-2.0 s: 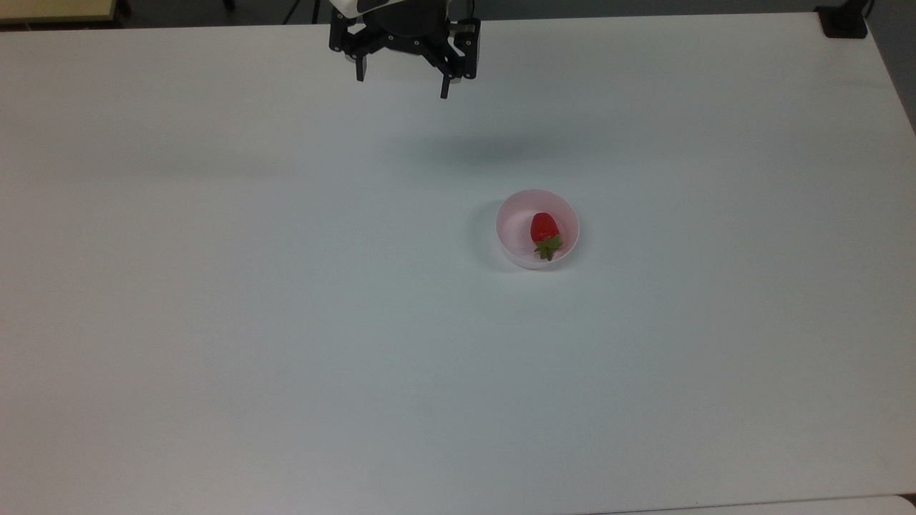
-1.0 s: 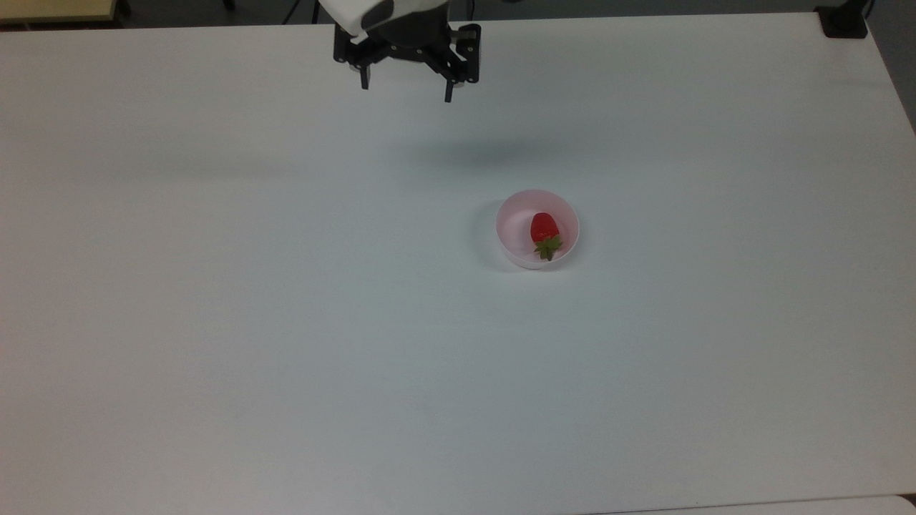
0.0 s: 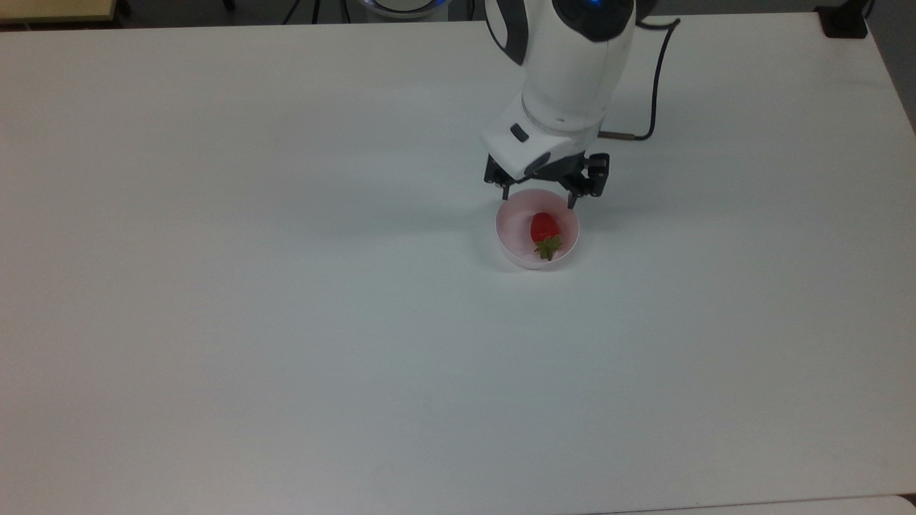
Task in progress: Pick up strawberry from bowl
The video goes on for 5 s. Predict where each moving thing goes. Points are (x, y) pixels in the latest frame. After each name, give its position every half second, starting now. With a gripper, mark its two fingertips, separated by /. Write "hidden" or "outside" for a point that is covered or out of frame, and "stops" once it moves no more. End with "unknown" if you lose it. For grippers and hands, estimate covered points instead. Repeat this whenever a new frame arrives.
gripper: (510, 192)/(570, 200) (516, 211)/(569, 219) (514, 227)/(564, 235) (521, 230)/(556, 235) (521, 216)/(557, 222) (507, 205)/(552, 213) (507, 218)/(561, 226) (503, 221)/(558, 230) (506, 222)/(554, 230) (516, 226)/(550, 231) (518, 214)/(554, 220)

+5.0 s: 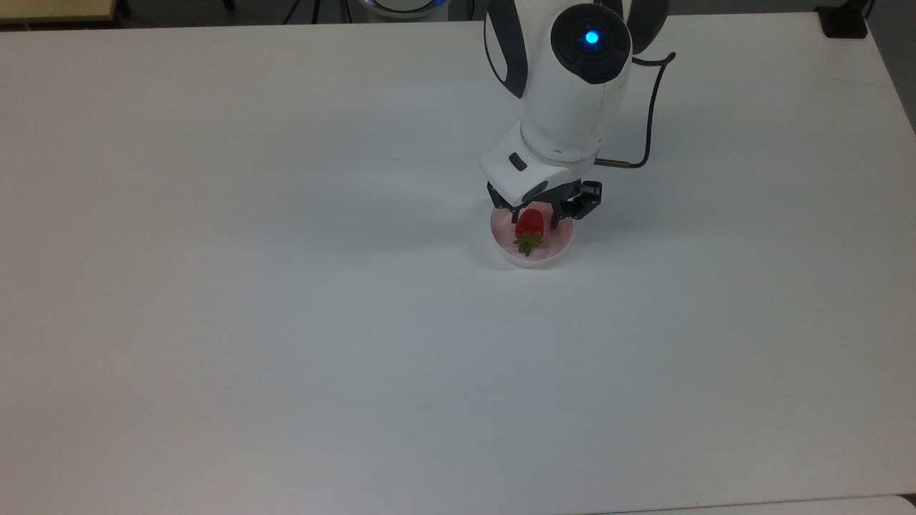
red strawberry: (530, 230) (530, 230) (532, 232) (530, 230) (530, 229) (530, 229) (529, 229) (528, 230) (529, 225) (505, 215) (397, 228)
gripper: (518, 215)/(554, 220) (505, 221)/(566, 231) (502, 227)/(561, 236) (508, 229)/(549, 236) (510, 229)/(551, 236) (510, 219)/(556, 226) (501, 223)/(553, 232) (513, 231)/(540, 235) (515, 225)/(541, 230) (492, 214)/(520, 217) (366, 222)/(396, 225)

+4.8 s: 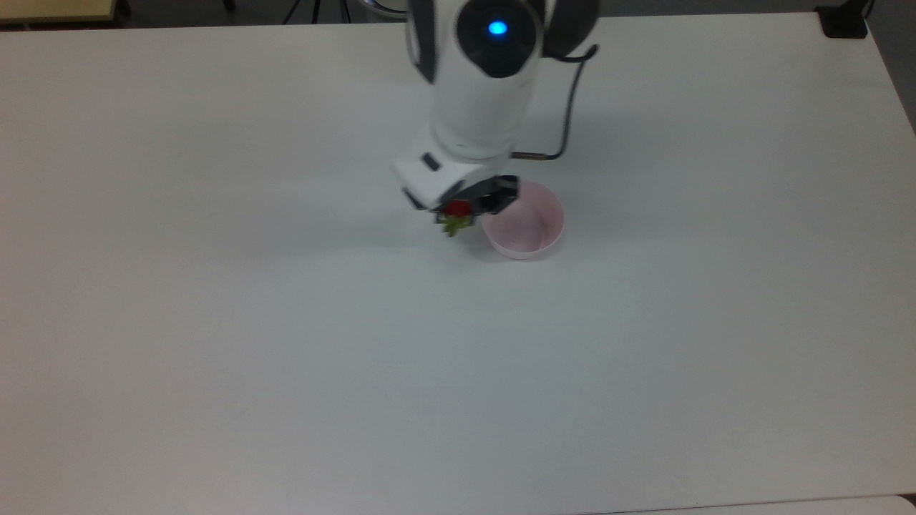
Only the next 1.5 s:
red strawberry: (457, 213) (313, 249) (301, 251) (295, 252)
gripper: (435, 216)/(464, 218) (296, 235)/(331, 239) (263, 230)/(327, 239) (269, 147)/(343, 163)

